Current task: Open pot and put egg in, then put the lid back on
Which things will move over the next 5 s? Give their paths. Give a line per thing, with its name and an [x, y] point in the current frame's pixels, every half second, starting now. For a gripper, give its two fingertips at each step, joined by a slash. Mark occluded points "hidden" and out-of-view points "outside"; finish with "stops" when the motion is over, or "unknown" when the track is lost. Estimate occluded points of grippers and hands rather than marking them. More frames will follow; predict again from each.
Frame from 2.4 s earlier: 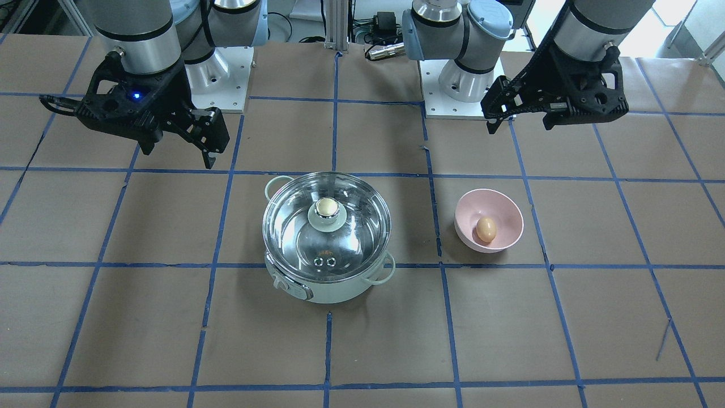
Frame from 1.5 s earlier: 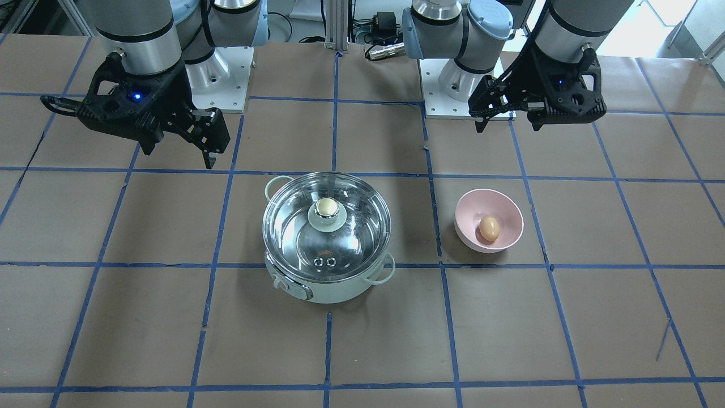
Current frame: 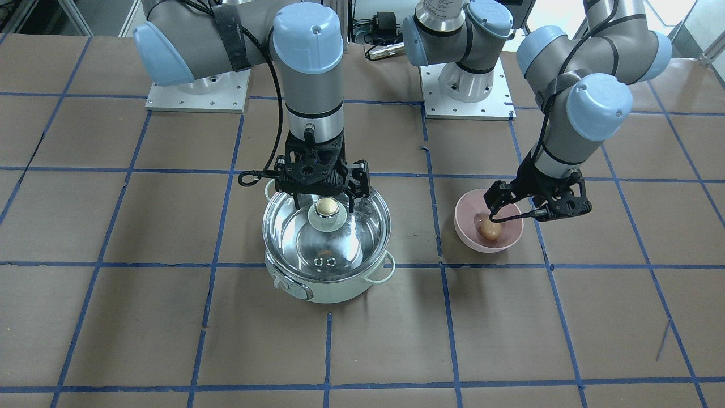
glass pot lid: [326, 224] [326, 224] [326, 224] [303, 220] [254, 211] [205, 202] [190, 195] [177, 189] [169, 184] stops
brown egg: [489, 229] [488, 229] [488, 230] [486, 230] [483, 229] [479, 229] [482, 229] [484, 230] [488, 229] [493, 226] [460, 223]
robot's left gripper: [532, 204]/[493, 210] [522, 219]/[482, 223] [514, 220]/[476, 223] [513, 218]/[475, 223] [506, 218]/[470, 223] [499, 220]/[465, 225] [493, 222]/[467, 226] [488, 224]/[471, 227] [492, 228]/[474, 231] [499, 226]/[481, 229] [474, 217]/[453, 218]
robot's right gripper: [347, 210]/[299, 206] [351, 217]/[304, 214] [343, 218]/[313, 216] [336, 214]/[310, 212] [294, 200]/[266, 195] [214, 194]/[185, 188] [165, 194]/[134, 188] [166, 185]/[136, 180] [177, 177]/[148, 172] [173, 175]/[143, 170] [172, 173]/[142, 168]

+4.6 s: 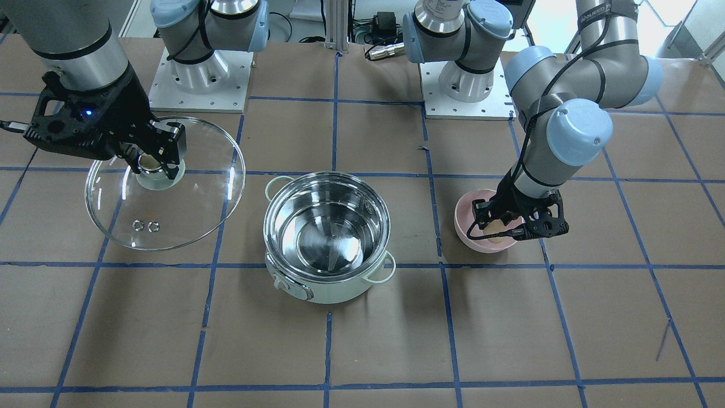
brown egg: [494, 226] [446, 222] [416, 227] [389, 232] [364, 237] [362, 243] stops
robot's left gripper: [498, 223]/[479, 225] [456, 215]/[434, 215] [398, 212]/[375, 210] [372, 223]/[350, 222] [374, 230]/[352, 228] [397, 225]/[353, 221] [471, 190]/[419, 191] [524, 142]/[470, 144] [536, 135]/[481, 137] [559, 132]/[504, 134] [558, 134]/[504, 137]

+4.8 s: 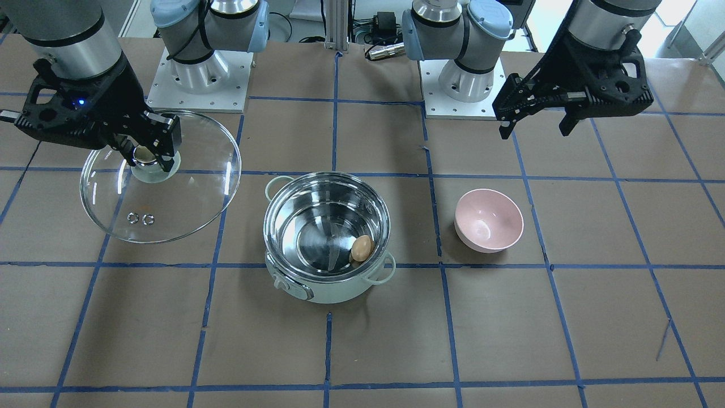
glass pot lid: [161, 176] [186, 174] [211, 172] [256, 182] [321, 203] [326, 210] [332, 216] stops
robot's right gripper: [167, 167]/[136, 162] [175, 166]/[145, 161] [191, 163]/[161, 158] [276, 172]/[247, 168] [332, 192]/[306, 191] [342, 197]/[316, 197] [347, 204]/[321, 206] [345, 205]/[319, 207] [343, 206]/[317, 209] stops

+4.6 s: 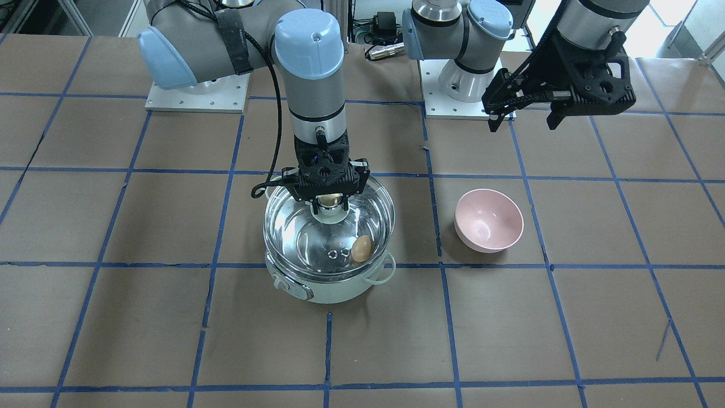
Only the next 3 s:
robot's right gripper: [343, 208]/[316, 211] [344, 208]/[314, 212] [338, 210]/[306, 214] [320, 214]/[284, 216] [248, 197]/[192, 192] [198, 164]/[140, 153] [185, 161]/[127, 149]

